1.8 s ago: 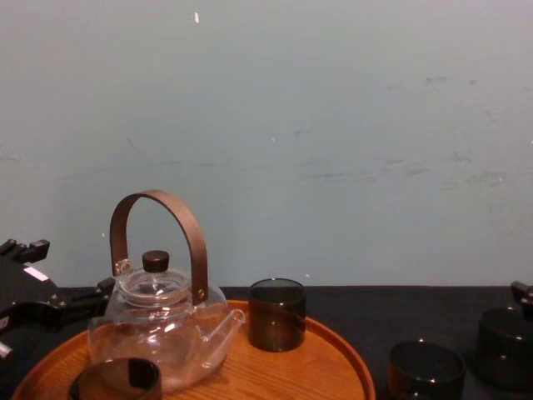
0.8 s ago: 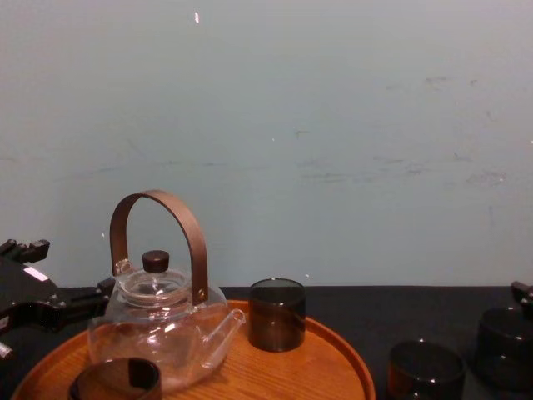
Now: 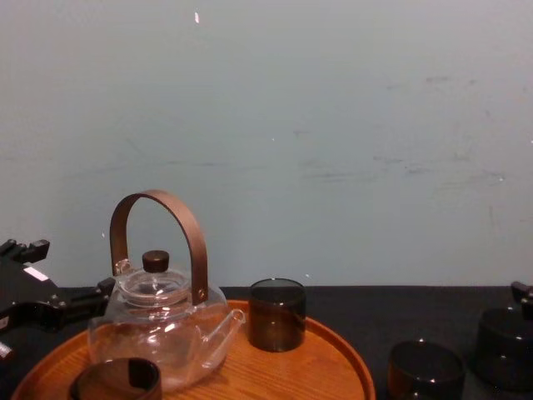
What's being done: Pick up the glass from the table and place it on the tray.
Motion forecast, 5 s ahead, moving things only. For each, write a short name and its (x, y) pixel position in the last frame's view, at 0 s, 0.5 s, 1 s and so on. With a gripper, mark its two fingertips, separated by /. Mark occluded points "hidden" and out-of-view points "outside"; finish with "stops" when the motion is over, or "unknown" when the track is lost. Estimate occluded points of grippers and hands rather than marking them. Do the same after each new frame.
smoky dark glass cup: (426, 381) (426, 381) (426, 381) (426, 381) (426, 381) (426, 381) (426, 381) (426, 380) (426, 379) (425, 376) (414, 355)
right gripper: (516, 290)/(531, 265) (507, 298)/(531, 270) (476, 338)/(531, 302) (437, 367)/(497, 325) (420, 384)/(480, 343) (416, 395)/(475, 357) (407, 398)/(465, 364) (393, 393)/(448, 361) (385, 388)/(439, 358) (385, 385)/(438, 355) (373, 364)/(425, 333)

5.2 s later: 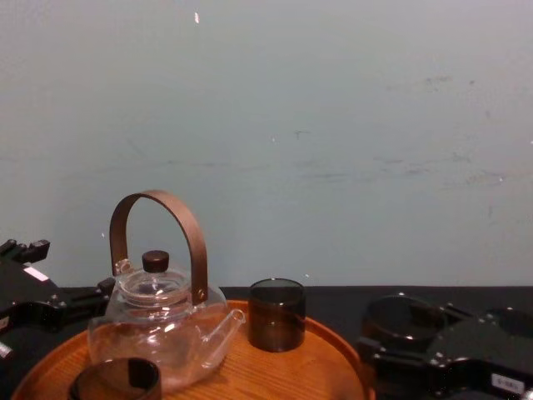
smoky dark glass cup: (402, 339) (321, 347) (281, 362) (262, 377) (248, 389) (244, 395) (242, 398) (244, 398) stops
right gripper: (361, 348)/(413, 315) (282, 362)/(335, 321) (237, 380)/(294, 337) (219, 392)/(274, 353) (207, 398)/(261, 368) (204, 398)/(259, 375) (202, 398)/(260, 376) (212, 398)/(268, 364) (271, 393)/(326, 351) (359, 380)/(416, 342) (446, 368)/(505, 333)

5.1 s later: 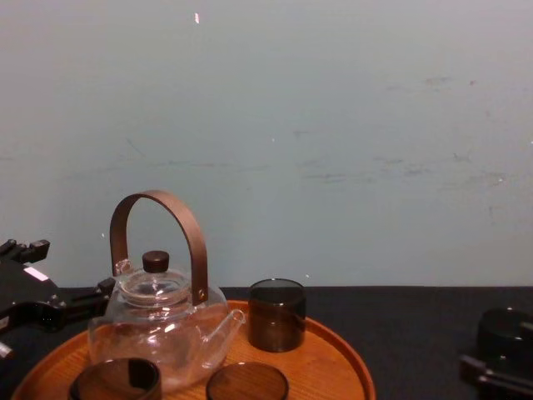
smoky dark glass cup: (509, 349) (509, 349) (509, 349) (509, 349) (509, 349) (509, 349) (508, 348) (503, 343) (474, 323) (405, 319) (346, 319)
right gripper: (464, 366)/(523, 332) (482, 357)/(527, 325) (500, 349)/(531, 318) (508, 342)/(531, 312) (497, 341)/(531, 312) (484, 340)/(531, 314) (473, 342)/(526, 323) (471, 336)/(521, 321) (441, 317)/(490, 300) (373, 316)/(420, 293) (315, 318)/(360, 290)

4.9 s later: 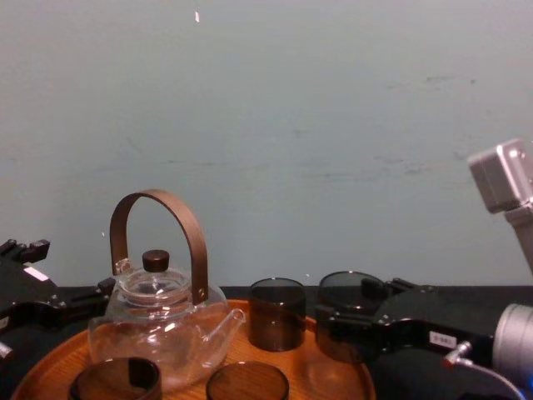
smoky dark glass cup: (351, 317) (329, 329) (321, 337) (319, 339) (317, 345) (318, 353) stops
right gripper: (319, 315)/(365, 288) (297, 328)/(343, 299) (288, 336)/(334, 307) (287, 339)/(333, 309) (284, 342)/(330, 311) (285, 342)/(332, 309) (314, 313)/(361, 280) (361, 288)/(411, 258) (425, 289)/(476, 262) (441, 297)/(493, 273) (459, 303)/(513, 281)

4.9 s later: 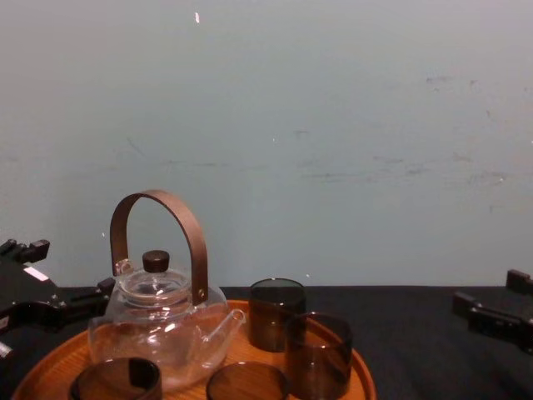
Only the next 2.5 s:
right gripper: (456, 302)/(510, 279) (469, 309)/(525, 288) stops

